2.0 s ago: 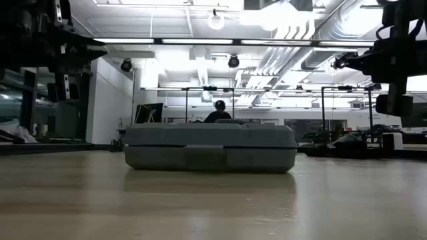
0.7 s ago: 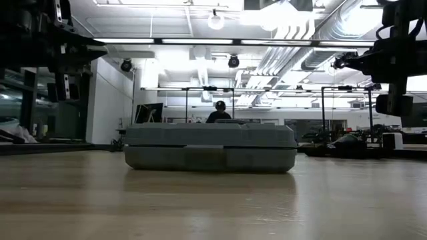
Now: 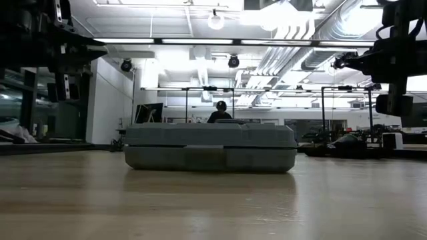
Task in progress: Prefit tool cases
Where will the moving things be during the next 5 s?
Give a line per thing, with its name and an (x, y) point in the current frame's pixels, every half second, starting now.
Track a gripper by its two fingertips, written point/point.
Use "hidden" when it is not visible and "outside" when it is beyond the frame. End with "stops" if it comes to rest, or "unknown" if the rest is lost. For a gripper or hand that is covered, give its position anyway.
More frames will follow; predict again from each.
robot's left gripper: (105, 50)/(104, 45) (105, 50)/(104, 44) (105, 50)/(104, 44) (105, 50)/(104, 45) (105, 50)/(104, 44) (105, 50)/(104, 45) (105, 50)/(104, 44) (105, 50)/(104, 45) (105, 51)/(104, 45) (118, 64)/(117, 59) (117, 81)/(118, 78)
robot's right gripper: (349, 64)/(349, 64) (349, 64)/(349, 64) (349, 64)/(349, 64) (349, 64)/(349, 64) (349, 64)/(349, 64) (349, 64)/(349, 64) (349, 64)/(349, 64) (349, 64)/(349, 64) (349, 64)/(349, 64) (357, 61)/(357, 61) (374, 54)/(374, 54)

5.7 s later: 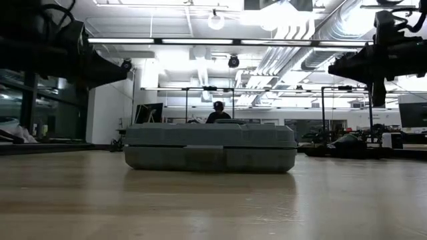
gray plastic tool case: (210, 148) (210, 148) (210, 148) (210, 148) (210, 148) (210, 148) (210, 148) (209, 148) (211, 147) (221, 147) (241, 148)
robot's left gripper: (128, 75)/(128, 72) (169, 60)/(169, 58) (182, 86)/(182, 84) (181, 96)/(181, 93) (180, 94)/(180, 91) (178, 92)/(179, 89) (175, 125)/(176, 123) (194, 107)/(195, 104) (197, 64)/(196, 58) (196, 65)/(194, 60) (192, 80)/(190, 75)
robot's right gripper: (329, 71)/(329, 71) (328, 53)/(328, 53) (310, 18)/(310, 18) outside (296, 5)/(296, 5) outside (262, 97)/(262, 97) (220, 145)/(220, 145) (240, 150)/(240, 150) (243, 145)/(243, 145) (264, 149)/(264, 149)

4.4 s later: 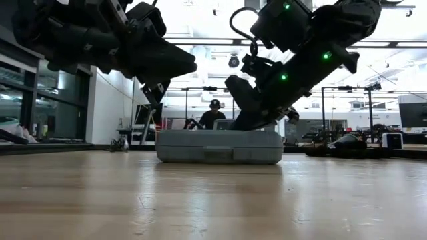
gray plastic tool case: (219, 147) (236, 147) (273, 149) (276, 149) (280, 149) (281, 148) (275, 148) stops
robot's left gripper: (196, 65)/(194, 60) (192, 77)/(191, 72) (192, 86)/(190, 82) (189, 104)/(188, 101) (190, 106)/(190, 103) (178, 126)/(179, 124) (177, 128)/(178, 126) (178, 145)/(179, 144) (202, 156)/(203, 155) (193, 158)/(194, 157) (189, 136)/(189, 134)
robot's right gripper: (241, 147)/(241, 147) (260, 149)/(260, 149) (290, 141)/(290, 141) (362, 124)/(362, 124) (378, 169)/(378, 169) (356, 153)/(356, 153) (341, 116)/(341, 116) (356, 142)/(356, 142) (359, 151)/(359, 151) (357, 149)/(357, 149) (353, 145)/(353, 145)

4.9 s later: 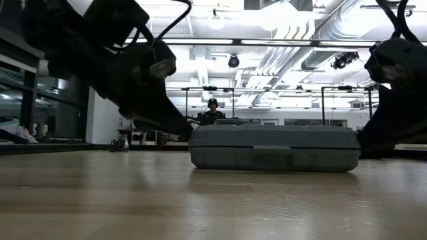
gray plastic tool case: (274, 148) (271, 148) (273, 147) (275, 145) (277, 143) (272, 128) (265, 128) (258, 125) (254, 125) (251, 126) (253, 131)
robot's left gripper: (191, 133)/(192, 131) (187, 138)/(188, 136) (192, 131)/(192, 129) (194, 129)/(194, 126) (197, 122)/(197, 120) (199, 93)/(199, 91) (201, 96)/(202, 95) (206, 87)/(208, 86) (203, 94)/(205, 93) (208, 86)/(210, 85) (203, 120)/(205, 120)
robot's right gripper: (355, 147)/(355, 147) (352, 144)/(352, 144) (350, 142)/(350, 142) (350, 134)/(350, 134) (349, 128)/(349, 128) (339, 100)/(339, 100) (326, 101)/(326, 101) (317, 105)/(317, 105) (313, 100)/(313, 100) (303, 106)/(303, 106) (303, 111)/(303, 111)

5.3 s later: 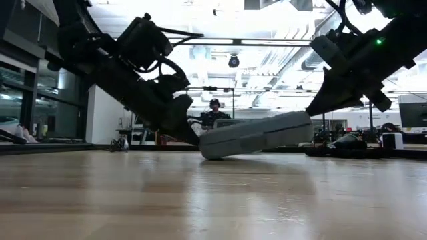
gray plastic tool case: (256, 135) (268, 146) (271, 146) (273, 146) (281, 147) (289, 147) (298, 149) (302, 149) (301, 147) (299, 143) (296, 140)
robot's left gripper: (199, 143)/(201, 143) (191, 168)/(193, 169) (208, 104)/(210, 105) (229, 117)/(229, 117) (234, 153)/(234, 153) (224, 169)/(224, 169) (236, 171)/(237, 171) (244, 167)/(244, 167) (243, 163)/(243, 163) stops
robot's right gripper: (306, 112)/(306, 112) (303, 152)/(303, 152) (312, 142)/(312, 142) (286, 156)/(286, 156) (282, 160)/(282, 160) (302, 158)/(302, 158) (362, 133)/(364, 139) (400, 165)/(408, 170) (370, 162)/(377, 164) (362, 154)/(368, 158) (350, 122)/(355, 127)

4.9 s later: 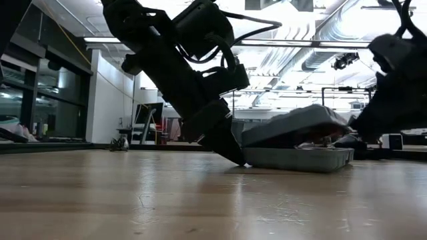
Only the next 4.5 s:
gray plastic tool case: (298, 141) (290, 136) (288, 132) (283, 129) (276, 127) (265, 126) (255, 126) (249, 133) (247, 145) (246, 152)
robot's left gripper: (243, 163)/(243, 163) (244, 162)/(244, 162) (244, 162)/(244, 162) (236, 169)/(236, 169) (223, 180)/(223, 180) (205, 186)/(205, 186) (200, 184)/(200, 184) (201, 183)/(201, 183) (204, 180)/(204, 181) (219, 164)/(219, 164)
robot's right gripper: (354, 127)/(359, 132) (333, 119)/(338, 123) (315, 114)/(320, 118) (297, 108)/(302, 113) (280, 105)/(285, 109) (265, 105)/(269, 108) (251, 101)/(255, 104) (242, 92)/(246, 96) (241, 92)/(245, 95) (245, 101)/(249, 104)

